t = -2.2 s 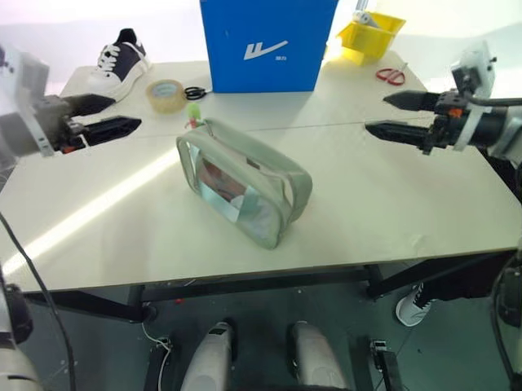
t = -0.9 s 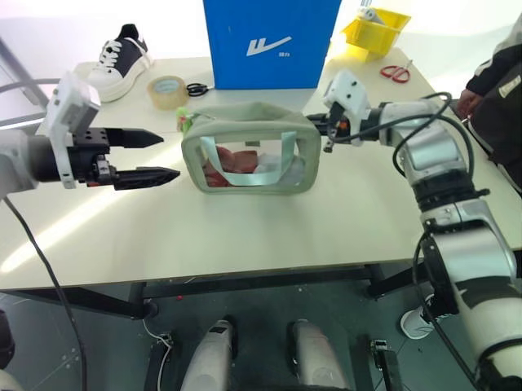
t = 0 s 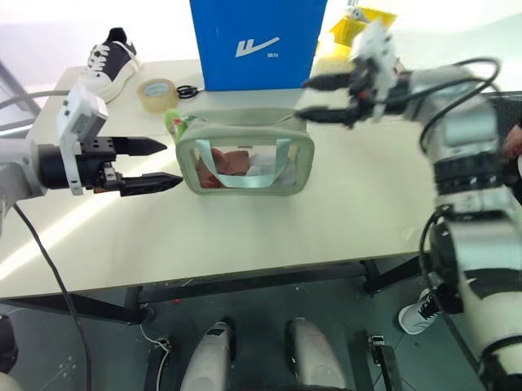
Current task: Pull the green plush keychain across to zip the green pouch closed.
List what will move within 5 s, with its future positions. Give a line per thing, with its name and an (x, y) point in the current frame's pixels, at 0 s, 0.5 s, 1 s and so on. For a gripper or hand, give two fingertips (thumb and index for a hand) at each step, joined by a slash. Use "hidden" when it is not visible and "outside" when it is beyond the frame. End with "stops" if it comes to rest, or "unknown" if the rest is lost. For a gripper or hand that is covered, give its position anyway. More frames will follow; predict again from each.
green pouch with clear window: (245, 152) (239, 152) (228, 179) (226, 186) (227, 186) (228, 185) (229, 185) (230, 185) (231, 183) (231, 177) (231, 173)
green plush keychain: (175, 123) (173, 120) (149, 160) (144, 171) (146, 171) (150, 174) (154, 178) (153, 179) (152, 174) (155, 155) (170, 133)
left gripper: (168, 147)/(184, 178) (164, 146)/(181, 177) (120, 132)/(143, 161) (119, 150)/(143, 178) (132, 161)/(147, 180) (132, 157)/(148, 179) (133, 153)/(148, 177) (130, 156)/(145, 181) (135, 164)/(148, 187) (150, 151)/(157, 165) (160, 126)/(165, 140)
right gripper: (301, 84)/(293, 113) (262, 123)/(257, 137) (253, 149)/(248, 159) (253, 158)/(249, 168) (255, 159)/(251, 170) (256, 157)/(252, 168) (258, 156)/(253, 166) (260, 154)/(255, 165) (261, 153)/(256, 164) (260, 151)/(255, 162) (257, 148)/(253, 158)
human hand: (512, 155)/(503, 156) (488, 133)/(480, 135) (470, 120)/(461, 121) (487, 134)/(478, 135) (501, 145)/(494, 148) (494, 142)/(486, 144) (487, 140)/(479, 141) (487, 140)/(479, 140) (478, 130)/(470, 130) (474, 126)/(464, 127) (483, 135)/(474, 136)

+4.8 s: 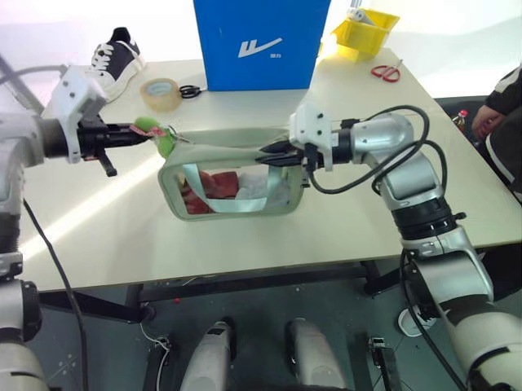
green plush keychain: (156, 134) (192, 132) (202, 128) (201, 124) (203, 123) (199, 126) (198, 124) (197, 125) (195, 120) (266, 104) (296, 161)
left gripper: (150, 128)/(151, 136) (175, 124)/(186, 146) (162, 136)/(176, 168) (170, 153)/(179, 165) (168, 154)/(177, 161) stops
right gripper: (259, 149)/(254, 160) (256, 146)/(251, 156) (256, 145)/(251, 154) (255, 143)/(250, 153) (230, 115)/(227, 149) (193, 93)/(192, 134) (192, 127)/(191, 132) (193, 108)/(193, 141) (190, 124)/(190, 137) (263, 99)/(262, 107) (291, 154)/(290, 162)

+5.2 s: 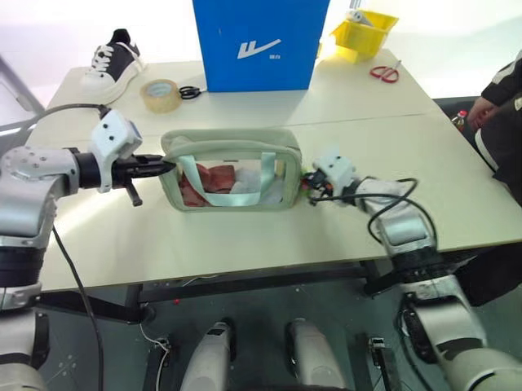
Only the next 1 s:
green plush keychain: (308, 183) (301, 188) (299, 188)
left gripper: (167, 158)/(176, 165) (156, 145)/(169, 160) (136, 124)/(158, 152)
right gripper: (303, 177)/(302, 184) (314, 154)/(309, 174) (343, 111)/(329, 147)

